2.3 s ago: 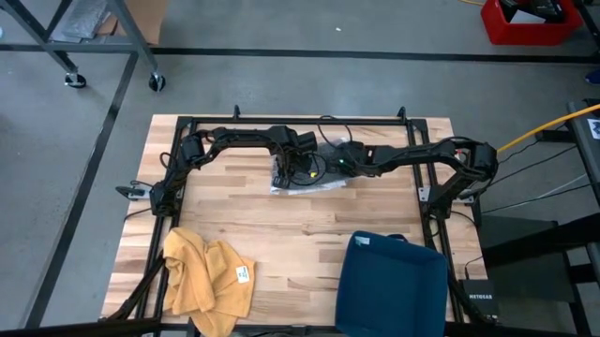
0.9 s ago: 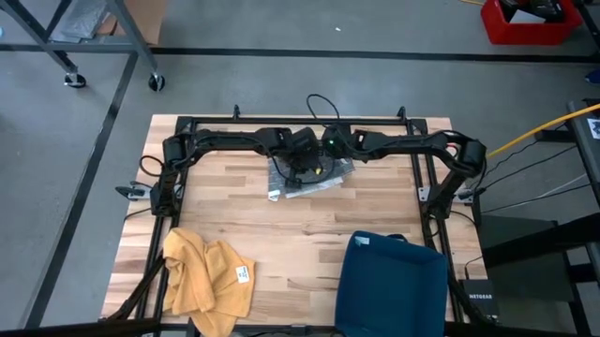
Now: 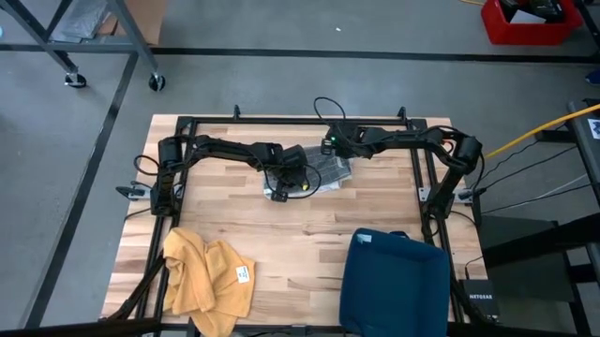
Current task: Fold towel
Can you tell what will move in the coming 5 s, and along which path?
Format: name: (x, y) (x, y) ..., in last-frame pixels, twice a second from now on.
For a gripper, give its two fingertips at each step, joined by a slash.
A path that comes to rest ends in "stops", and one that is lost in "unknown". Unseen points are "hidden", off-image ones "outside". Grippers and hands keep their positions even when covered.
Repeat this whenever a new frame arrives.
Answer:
gray checked towel: (307, 170) (307, 170) (306, 171) (306, 171) (306, 171) (314, 168) (329, 164) (335, 161) stops
robot's left gripper: (291, 187)/(291, 187) (294, 184)/(294, 184) (290, 168)/(290, 168) (249, 163)/(249, 163) (217, 177)/(217, 177) (221, 180)/(221, 180) (218, 184)/(218, 184) (220, 183)/(220, 183) (212, 186)/(211, 191) (198, 222)/(191, 231) (196, 260)/(187, 268)
robot's right gripper: (340, 149)/(340, 149) (340, 149)/(341, 149) (328, 142)/(328, 143) (314, 140)/(315, 140) (298, 165)/(298, 165) (312, 171)/(312, 171) (335, 166)/(335, 166) (325, 150)/(325, 150) (297, 171)/(297, 171) (292, 204)/(295, 199) (284, 247)/(285, 240)

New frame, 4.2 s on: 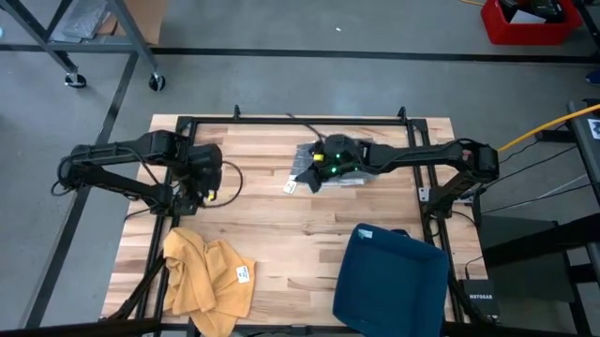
robot's left gripper: (208, 198)/(205, 207) (194, 238)/(186, 246) (199, 275)/(190, 283) (196, 293)/(188, 302) (202, 304)/(194, 313) (208, 301)/(200, 309) (211, 299)/(203, 306) (207, 295)/(199, 302) (209, 295)/(206, 298) (213, 291)/(213, 291) (235, 254)/(235, 254)
robot's right gripper: (295, 181)/(296, 180) (290, 220)/(292, 214) (283, 254)/(284, 247) (281, 265)/(283, 258) (281, 263)/(283, 257) stops

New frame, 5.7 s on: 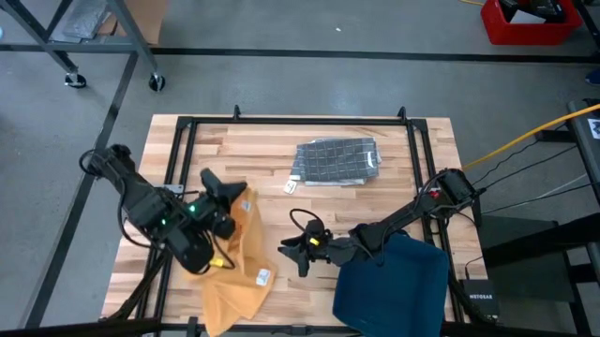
orange towel: (232, 259) (242, 248) (244, 228) (245, 216) stops
robot's left gripper: (245, 183)/(245, 183) (244, 164)/(244, 164) (237, 133)/(237, 133) stops
robot's right gripper: (278, 249)/(282, 243) (279, 261)/(281, 254) (280, 262)/(283, 254) (267, 255)/(270, 247) (244, 251)/(250, 243) (252, 249)/(259, 243) (249, 242)/(255, 236) (245, 237)/(252, 232) (244, 232)/(252, 228) (251, 227)/(256, 225) (252, 230)/(253, 229)

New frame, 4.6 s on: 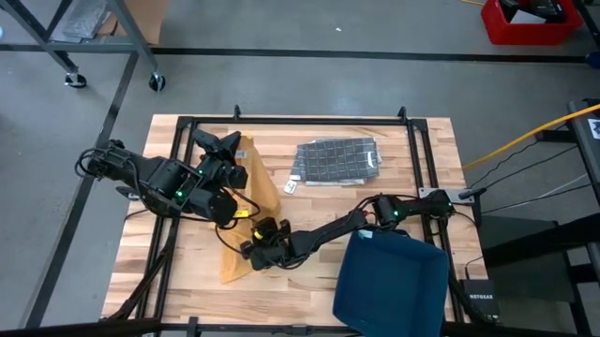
orange towel: (246, 213) (243, 215) (241, 217) (240, 218) (241, 216) (244, 213) (244, 207) (242, 189) (239, 169) (236, 148) (227, 121)
robot's left gripper: (238, 132)/(238, 132) (238, 132)/(238, 132) (238, 132)/(238, 132) (238, 131)/(238, 131) (238, 132)/(238, 132) (238, 132)/(238, 132) (235, 129)/(235, 129) (204, 106)/(204, 106) (187, 95)/(187, 95) (155, 63)/(155, 63) (133, 35)/(133, 35)
robot's right gripper: (252, 229)/(255, 227) (251, 232)/(253, 231) (238, 247)/(246, 243) (236, 238)/(243, 235) (238, 230)/(243, 228) (246, 227)/(247, 227) (245, 218)/(245, 218) (282, 192)/(282, 192) (306, 159)/(306, 159) (310, 97)/(310, 97) (308, 33)/(308, 33)

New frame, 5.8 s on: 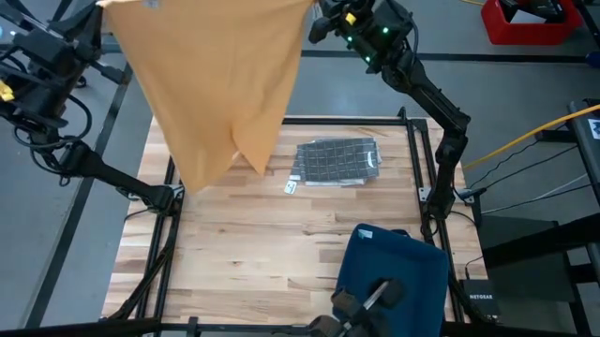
orange towel: (214, 77) (229, 78) (261, 83) (300, 90) (301, 100) (298, 105) (295, 114) (293, 122) (291, 124) (295, 122) (295, 135)
robot's left gripper: (99, 0)/(99, 0) outside outside (119, 25)/(120, 25) (211, 103)/(216, 114) (276, 149)/(278, 157) (301, 166)/(303, 172) (320, 198)/(320, 203) (302, 145)/(302, 145) (281, 150)/(281, 150) (257, 158)/(257, 158)
robot's right gripper: outside outside outside outside outside (286, 19)/(286, 19) (296, 37)/(296, 37) (281, 60)/(281, 60) (282, 64)/(282, 64) (317, 45)/(317, 45) (315, 76)/(315, 76)

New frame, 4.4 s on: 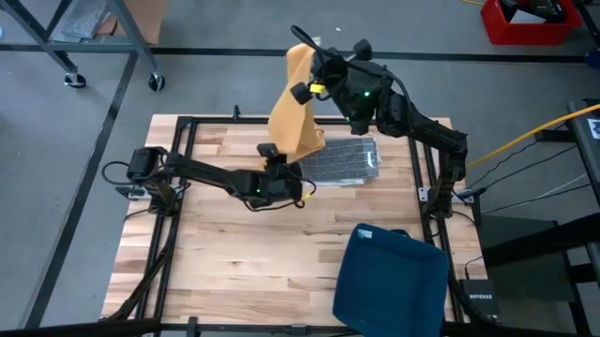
orange towel: (295, 119) (295, 132) (294, 148) (292, 153) (290, 155) (289, 156) (287, 156) stops
robot's left gripper: (286, 147)/(286, 147) (260, 157)/(260, 157) (259, 167)/(259, 167) (279, 189)/(279, 189) (307, 199)/(313, 205) (323, 192)/(330, 195) (318, 187)/(326, 187) (317, 193)/(324, 191) (316, 190)/(321, 188) (306, 186)/(310, 184) (300, 200)/(304, 200)
robot's right gripper: (312, 47)/(312, 47) (318, 62)/(318, 62) (309, 109)/(309, 109) (294, 118)/(294, 118) (286, 122)/(286, 122) (285, 124)/(285, 124) (283, 132)/(283, 132) (276, 130)/(276, 130) (271, 126)/(271, 126) (272, 124)/(272, 124) (277, 118)/(277, 118)

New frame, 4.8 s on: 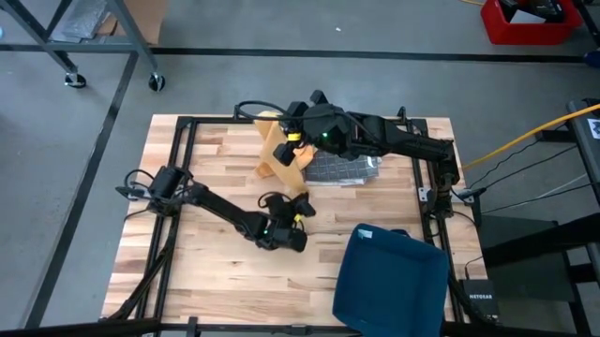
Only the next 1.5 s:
robot's left gripper: (305, 193)/(308, 192) (296, 203)/(300, 203) (315, 206)/(319, 206) (320, 201)/(324, 201)

